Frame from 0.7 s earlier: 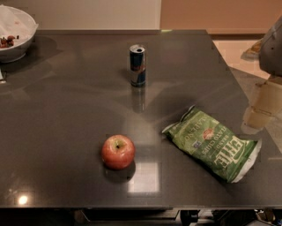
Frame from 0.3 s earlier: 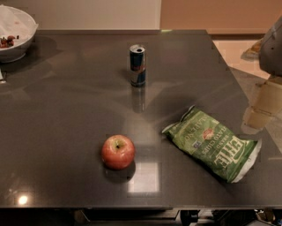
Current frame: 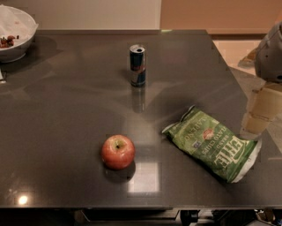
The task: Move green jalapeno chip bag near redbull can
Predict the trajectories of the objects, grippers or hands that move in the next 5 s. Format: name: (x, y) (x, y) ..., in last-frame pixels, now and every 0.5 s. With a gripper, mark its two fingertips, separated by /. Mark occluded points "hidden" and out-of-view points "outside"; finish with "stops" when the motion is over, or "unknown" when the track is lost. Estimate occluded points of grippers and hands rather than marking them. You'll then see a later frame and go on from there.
green jalapeno chip bag: (212, 144) (212, 144) (212, 144) (212, 144) (212, 143) (213, 143) (213, 142) (206, 129) (195, 109) (188, 97) (181, 91)
robot gripper: (248, 138)/(240, 65) (244, 149)/(235, 80) (238, 161)/(230, 94) (235, 168)/(227, 102) (231, 164)/(225, 112) (227, 156)/(222, 124) (222, 147)/(219, 135) (217, 134)/(215, 126) (207, 113)/(204, 106) (199, 100)/(197, 94) (191, 94)/(189, 88)

